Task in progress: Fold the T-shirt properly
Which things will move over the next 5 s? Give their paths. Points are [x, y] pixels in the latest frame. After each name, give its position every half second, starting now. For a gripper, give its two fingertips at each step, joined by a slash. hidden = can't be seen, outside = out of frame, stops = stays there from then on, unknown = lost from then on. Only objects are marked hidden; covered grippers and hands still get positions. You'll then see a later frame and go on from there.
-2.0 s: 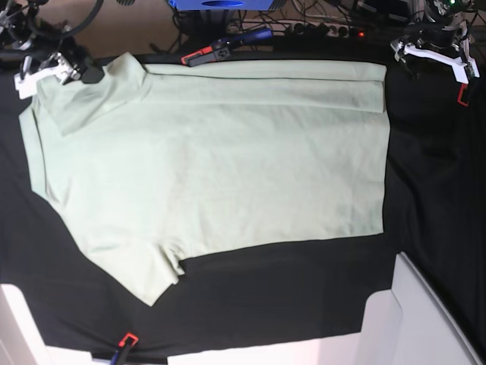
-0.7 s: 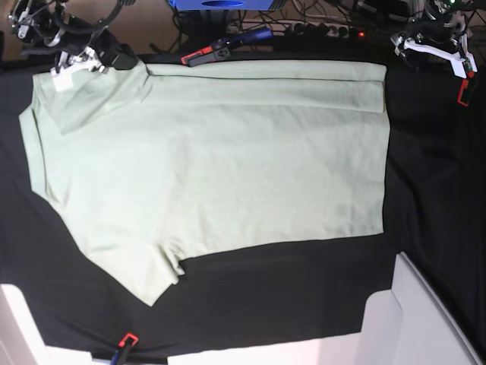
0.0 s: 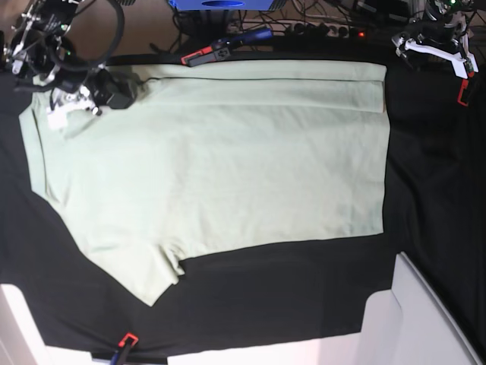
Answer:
robot's left gripper: [437, 50]/[407, 65] [436, 52]/[406, 68] [437, 58]/[406, 73] [437, 58]/[407, 74] [437, 58]/[407, 74] [437, 59]/[407, 75] [438, 59]/[408, 74] [437, 59]/[407, 75] [437, 60]/[407, 76] [440, 64]/[409, 80] [464, 117]/[433, 134]
robot's right gripper: [129, 102]/[129, 102] [137, 137]/[136, 137] [133, 151]/[133, 151] [102, 179]/[93, 164] [104, 105]/[104, 104] [99, 118]/[98, 117] [86, 139]/[86, 138] [61, 164]/[60, 164] [58, 104]/[58, 104] [55, 84]/[55, 83] [17, 180]/[16, 180]

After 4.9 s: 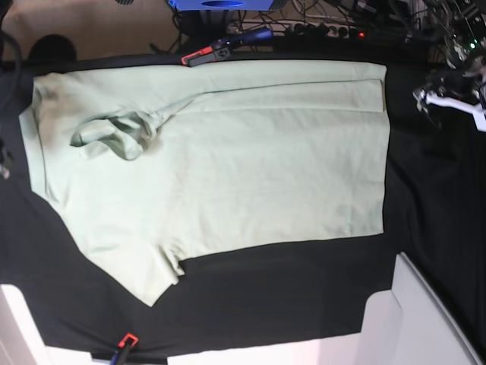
robot's left gripper: [460, 105]/[429, 121] [449, 153]/[416, 162] [429, 185]/[397, 192] [426, 177]/[393, 185] [423, 181]/[391, 190] [408, 195]/[378, 208] [397, 204]/[368, 221] [381, 210]/[351, 220] [367, 210]/[361, 212] [369, 216]/[368, 216] [373, 205]/[372, 205]
robot's right gripper: [14, 165]/[14, 165] [44, 220]/[34, 213] [78, 220]/[49, 207] [96, 227]/[68, 216] [78, 220]/[77, 220] [76, 220]/[75, 220] [75, 216]/[75, 216] [75, 216]/[75, 216] [75, 217]/[75, 217] [72, 225]/[72, 225] [68, 223]/[67, 222]

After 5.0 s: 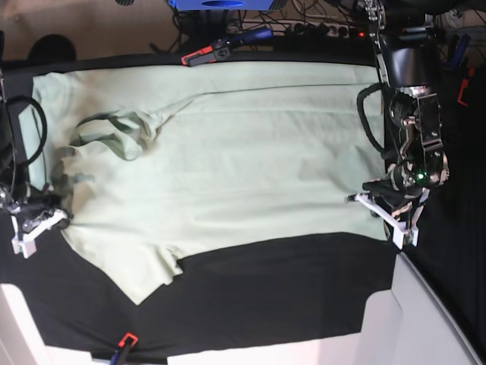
pale green T-shirt: [206, 162] [204, 158] [201, 151] [198, 142] [195, 134] [193, 130] stops
robot's left gripper: [373, 207]/[372, 207] [376, 199]/[375, 199] [377, 174]/[376, 174] [402, 163]/[401, 163] [395, 141]/[394, 141] [439, 154]/[414, 156] [439, 151]/[415, 152] [440, 150]/[415, 151] [440, 150]/[415, 151] [424, 146]/[401, 148] [413, 145]/[381, 150]
robot's right gripper: [68, 222]/[68, 222] [65, 210]/[65, 210] [69, 199]/[68, 199] [58, 187]/[57, 187] [70, 170]/[68, 170] [56, 210]/[39, 205] [84, 201]/[62, 203] [97, 190]/[75, 191] [94, 182]/[93, 182] stops

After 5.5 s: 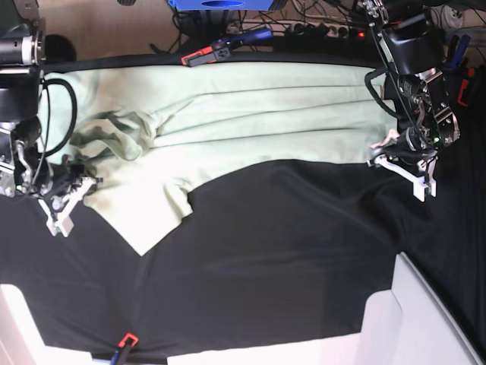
pale green T-shirt: [193, 130] [193, 133] [198, 140] [203, 148] [205, 153] [206, 157] [205, 152] [201, 142] [199, 135] [198, 130] [197, 126]
robot's left gripper: [393, 158]/[370, 165] [391, 166]/[389, 167] [403, 191]/[402, 192] [408, 213]/[406, 214] [410, 228]/[409, 229] [412, 232]/[410, 232] [406, 218]/[405, 219] [401, 196]/[400, 197] [395, 163]/[393, 163] [393, 147]/[392, 147] [382, 138]/[381, 138]
robot's right gripper: [94, 185]/[93, 185] [92, 205]/[91, 206] [90, 212]/[88, 212] [81, 223]/[79, 223] [80, 238]/[78, 238] [78, 248]/[76, 248] [72, 242]/[70, 242] [78, 227]/[76, 227] [77, 199]/[76, 199] [66, 188]/[64, 188] [68, 172]/[67, 173]

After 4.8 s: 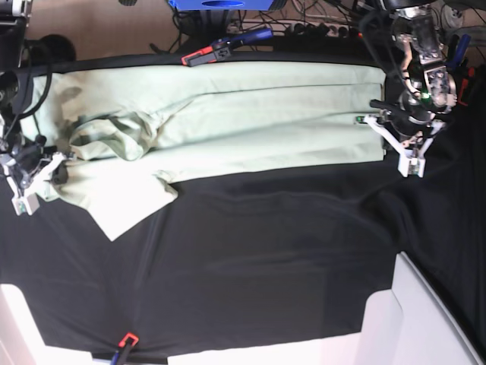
robot's left gripper: [385, 140]/[383, 140] [383, 128]/[382, 128] [388, 125]/[375, 124] [444, 139]/[412, 141] [458, 125]/[427, 128] [454, 121]/[423, 125] [454, 122]/[423, 125] [454, 123]/[424, 127] [451, 123]/[421, 127] stops
robot's right gripper: [66, 178]/[64, 178] [70, 162]/[69, 163] [71, 153]/[64, 152] [54, 179]/[31, 179] [98, 220]/[73, 224] [112, 213]/[85, 216] [121, 211]/[121, 211] [119, 190]/[119, 190] [97, 169]/[96, 169] [92, 126]/[92, 127] [98, 98]/[97, 98]

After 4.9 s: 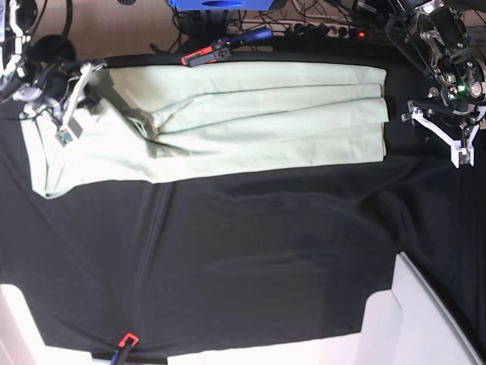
robot's left gripper: [452, 127]/[421, 130] [449, 123]/[419, 127] [450, 124]/[419, 128] [449, 128]/[419, 132] [450, 126]/[420, 130] [451, 126]/[420, 130] [450, 127]/[420, 131] [450, 127]/[420, 131] [451, 128]/[420, 132] [433, 126]/[421, 128] [409, 134]/[393, 136]
robot's right gripper: [97, 99]/[96, 99] [96, 96]/[95, 96] [67, 105]/[45, 111] [150, 119]/[123, 136] [159, 131]/[133, 147] [147, 142]/[146, 143] [152, 109]/[151, 109] [153, 95]/[152, 95] [108, 114]/[83, 121] [101, 131]/[101, 131] [89, 127]/[89, 127]

